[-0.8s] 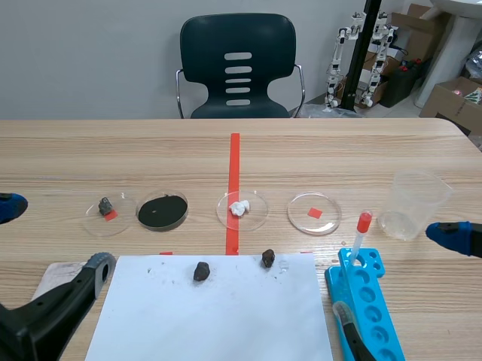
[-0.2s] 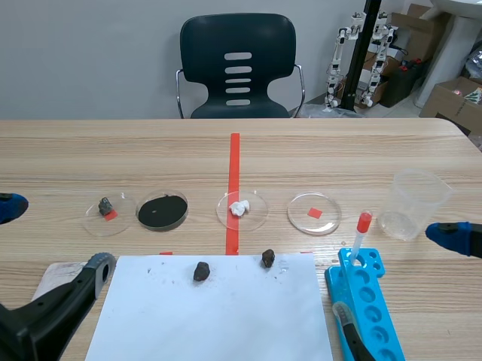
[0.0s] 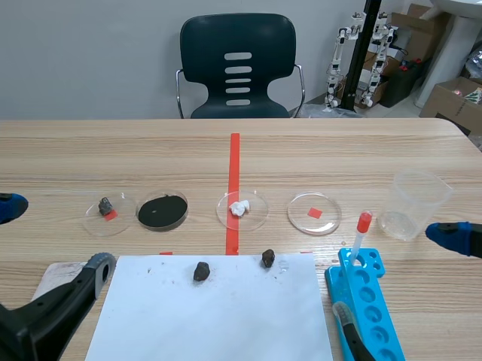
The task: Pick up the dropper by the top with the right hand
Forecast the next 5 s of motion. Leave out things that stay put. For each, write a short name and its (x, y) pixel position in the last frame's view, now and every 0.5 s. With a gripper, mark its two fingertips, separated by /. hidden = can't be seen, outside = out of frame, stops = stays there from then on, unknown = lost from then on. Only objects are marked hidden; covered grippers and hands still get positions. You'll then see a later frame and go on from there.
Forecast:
robot's right gripper: (349, 305)/(437, 233) (369, 292)/(463, 229) (398, 307)/(480, 257) (373, 255)/(443, 208) (341, 241)/(405, 193) (345, 239)/(391, 204) (348, 236)/(388, 206) (352, 233)/(385, 209) (356, 230)/(381, 212) (365, 223)/(372, 218) (368, 221)/(370, 220)

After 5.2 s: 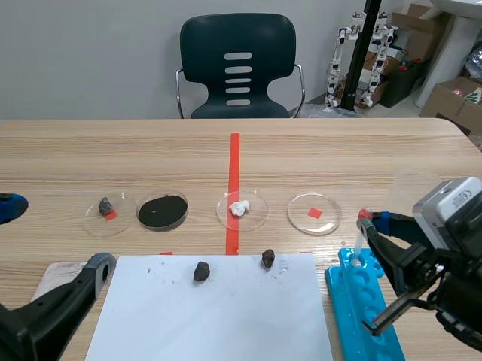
clear plastic dropper with red-taped bulb: (359, 241) (359, 247) (367, 227) (378, 165) (384, 163) (391, 162) stops
robot's right gripper: (368, 221)/(370, 220) (367, 227)/(369, 226) (380, 203)/(381, 202) (394, 136)/(397, 135) (410, 134)/(412, 133) stops

